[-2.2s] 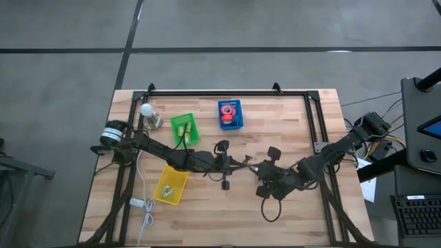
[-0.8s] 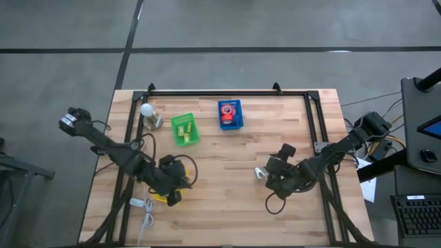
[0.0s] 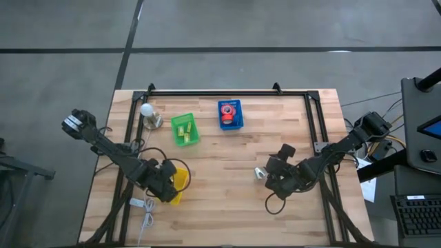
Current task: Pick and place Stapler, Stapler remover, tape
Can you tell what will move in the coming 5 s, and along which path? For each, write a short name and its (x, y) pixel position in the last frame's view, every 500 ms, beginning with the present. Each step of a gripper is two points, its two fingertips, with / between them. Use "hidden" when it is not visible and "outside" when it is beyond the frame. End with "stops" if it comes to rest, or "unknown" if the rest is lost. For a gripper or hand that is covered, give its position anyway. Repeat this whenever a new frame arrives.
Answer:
white staple remover: (260, 173) (260, 173) (260, 173) (260, 173) (260, 173) (260, 173) (260, 173) (260, 173) (260, 173) (256, 175) (250, 178)
robot's left gripper: (171, 183)/(171, 184) (179, 174)/(181, 179) (201, 145)/(205, 149) (225, 141)/(227, 146) (226, 143)/(228, 148) (226, 143)/(228, 148) (226, 143)/(228, 148) (226, 143)/(228, 148) (226, 143)/(228, 148) (230, 154)/(232, 160) (236, 173)/(235, 179)
robot's right gripper: (264, 166)/(269, 156) (264, 166)/(269, 156) (264, 166)/(269, 156) (265, 166)/(271, 157) (262, 173)/(268, 165) (263, 174)/(269, 167) (263, 173)/(268, 167) (263, 173)/(266, 169) (264, 172)/(265, 170) (262, 172)/(262, 172) (251, 176)/(251, 176)

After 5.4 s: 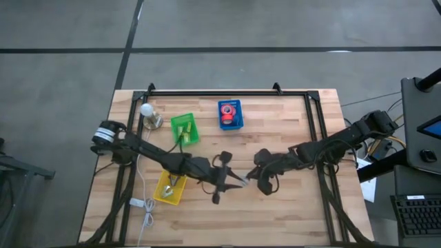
white staple remover: (245, 181) (245, 181) (245, 182) (245, 182) (244, 181) hidden hidden hidden hidden hidden (175, 188)
robot's left gripper: (244, 180)/(243, 186) (247, 184)/(245, 190) (247, 183)/(246, 188) (246, 183)/(245, 188) (245, 185)/(245, 185) (239, 184)/(239, 184) (199, 182)/(199, 182) (178, 181)/(179, 181) (178, 180)/(179, 182) (190, 164)/(194, 170) (220, 164)/(220, 164)
robot's right gripper: (248, 176)/(248, 176) (247, 176)/(247, 176) (247, 178)/(247, 178) (247, 178)/(247, 178) (246, 178)/(246, 178) (249, 179)/(249, 174) (252, 176)/(253, 169) (250, 175)/(251, 169) (250, 174)/(251, 168) (248, 168)/(250, 163) (244, 165)/(244, 165)

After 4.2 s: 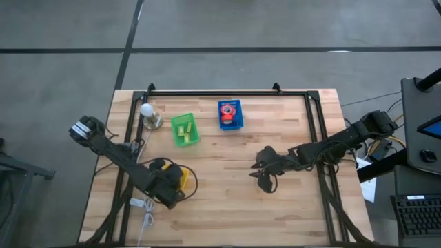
robot's left gripper: (177, 178)/(180, 183) (208, 170)/(209, 173) (215, 156)/(215, 156) (184, 146)/(184, 146) (173, 140)/(173, 141) stops
robot's right gripper: (250, 174)/(251, 168) (246, 166)/(247, 163) (249, 163)/(249, 163) (274, 152)/(274, 152) (281, 148)/(281, 148) stops

